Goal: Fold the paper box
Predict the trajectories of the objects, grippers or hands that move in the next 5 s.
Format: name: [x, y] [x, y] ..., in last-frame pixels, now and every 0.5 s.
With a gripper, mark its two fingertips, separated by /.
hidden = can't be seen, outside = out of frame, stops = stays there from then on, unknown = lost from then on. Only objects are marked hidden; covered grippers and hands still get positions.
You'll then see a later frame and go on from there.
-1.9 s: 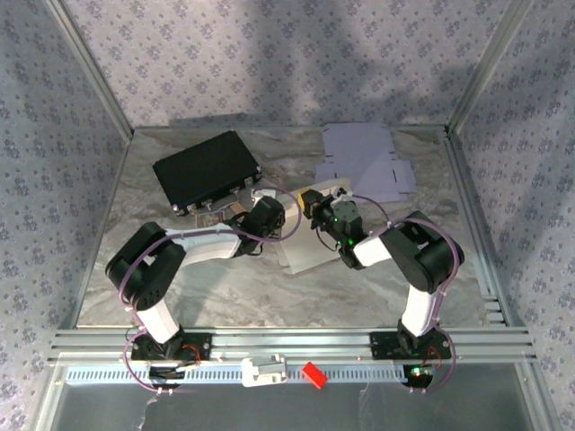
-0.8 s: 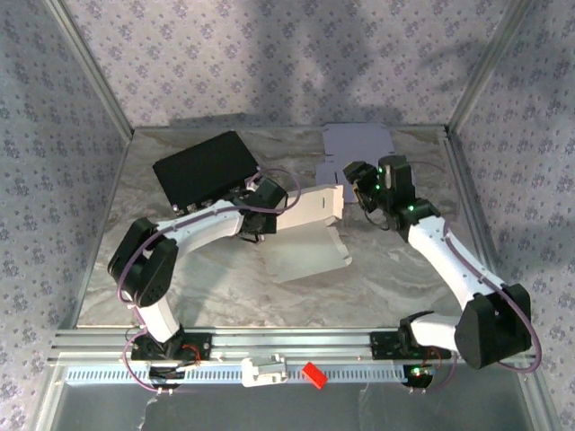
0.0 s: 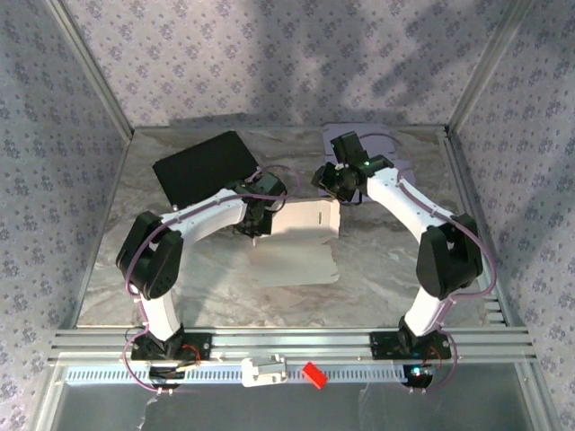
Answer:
robot's right gripper: [317, 184]/[329, 191] [317, 192]/[329, 198] [308, 194]/[319, 201] [324, 210]/[335, 218] [323, 239]/[335, 246] [323, 241]/[332, 246] [318, 237]/[324, 240] [312, 232]/[319, 235] [349, 199]/[355, 202] [332, 216]/[337, 218] [324, 219]/[329, 220]

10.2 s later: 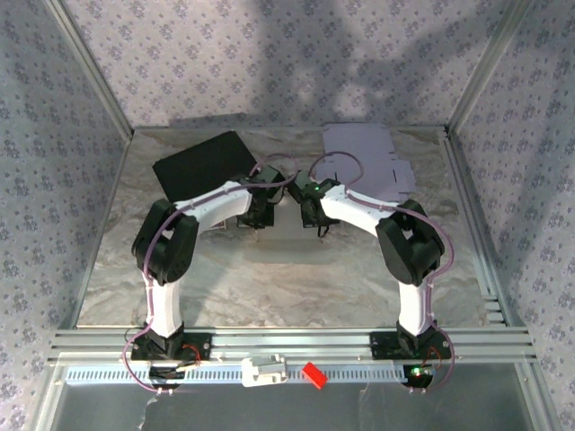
white paper box: [290, 232] [289, 233] [289, 234] [288, 235] [287, 235] [287, 235] [287, 234] [287, 235] [309, 229] [327, 232] [333, 235]
robot's left gripper: [256, 225]/[257, 225] [250, 227]/[258, 226] [253, 221]/[258, 221] [252, 226]/[253, 226] [245, 224]/[256, 223] [243, 221]/[256, 220] [250, 222]/[255, 222] [254, 223]/[256, 222] [249, 206]/[265, 203] [237, 181]/[254, 176] [232, 214]/[245, 211]
robot's right gripper: [323, 218]/[323, 218] [324, 223]/[324, 223] [324, 222]/[324, 222] [321, 221]/[321, 221] [320, 221]/[321, 221] [321, 221]/[321, 221] [323, 221]/[323, 221] [323, 223]/[324, 223] [339, 233]/[340, 233] [355, 263]/[356, 263] [342, 272]/[342, 272]

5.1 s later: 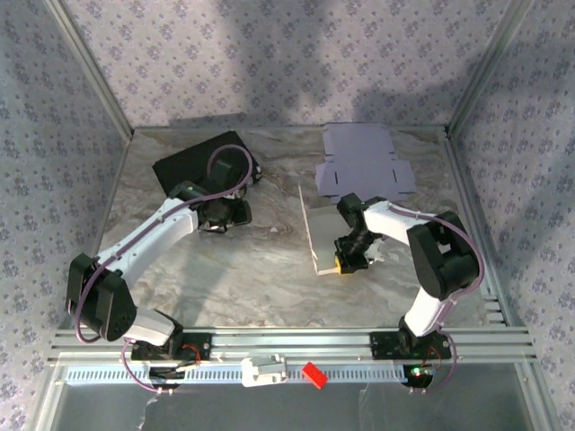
white paper box: [333, 235] [326, 231] [326, 231] [326, 231] [319, 232] [312, 234] [307, 231] stops
robot's left gripper: [233, 220]/[245, 217] [248, 221]/[259, 218] [260, 222]/[269, 219] [244, 210]/[254, 206] [236, 219]/[246, 216] [227, 224]/[237, 220] [227, 235]/[237, 232] [229, 237]/[240, 235] [232, 233]/[244, 231] [240, 218]/[253, 219] [256, 216]/[266, 221]
robot's right gripper: [340, 271]/[341, 273] [342, 251]/[347, 267] [347, 222]/[356, 237] [288, 200]/[305, 203] [293, 209]/[296, 209] [304, 194]/[305, 194] [315, 192]/[315, 193] [317, 193]/[317, 197] [321, 172]/[325, 182] [364, 139]/[380, 147] [349, 208]/[363, 204]

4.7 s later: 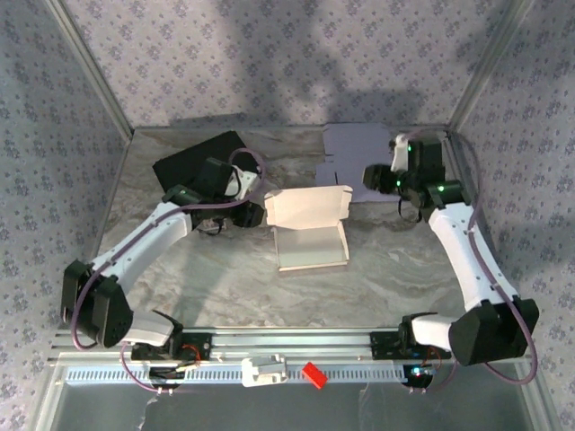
white paper box: [308, 228] [309, 227] [309, 227] [312, 228] [312, 228] [313, 229] [309, 222] [299, 209] [291, 199] [290, 197] [293, 204]
robot's left gripper: [249, 213]/[261, 216] [258, 211]/[268, 216] [266, 206]/[273, 210] [270, 209]/[276, 212] [270, 209]/[276, 213] [271, 213]/[273, 215] [270, 207]/[270, 207] [263, 194]/[264, 194] [254, 187]/[255, 187] [255, 195]/[256, 195] [260, 205]/[261, 205]
robot's right gripper: [366, 175]/[380, 177] [346, 212]/[358, 206] [343, 198]/[353, 192] [343, 201]/[350, 196] [346, 204]/[353, 200] [347, 204]/[350, 202] [344, 200]/[344, 200] [331, 190]/[332, 190] [319, 182]/[319, 182] [319, 192]/[319, 192] [317, 201]/[327, 202]

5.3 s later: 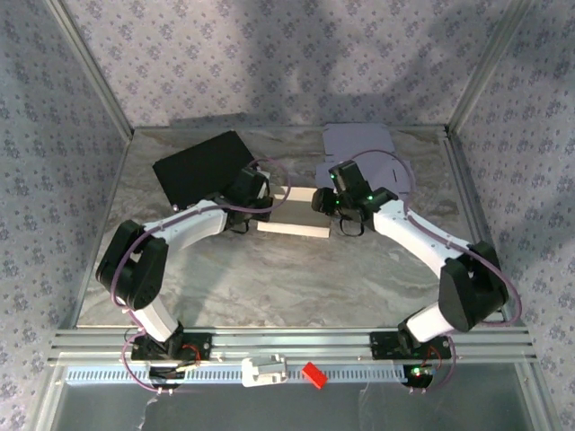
white paper box: [296, 211] [298, 216] [300, 218] [302, 220] [302, 220] [303, 223] [303, 228] stops
robot's left gripper: [263, 206]/[264, 207] [266, 208]/[267, 208] [267, 213]/[268, 213] [267, 213]/[268, 213] [268, 214]/[268, 214] [263, 220]/[269, 220] [252, 238]/[262, 239] [244, 239]/[258, 236] [262, 240]/[274, 234] [267, 242]/[277, 237] [271, 242]/[277, 239]
robot's right gripper: [317, 202]/[332, 206] [329, 198]/[338, 213] [314, 189]/[317, 207] [315, 196]/[316, 207] [316, 200]/[316, 204] [316, 207]/[316, 208] [319, 226]/[319, 226] [322, 234]/[323, 234] [322, 237]/[323, 238] [324, 240]/[324, 241] [327, 245]/[328, 247]

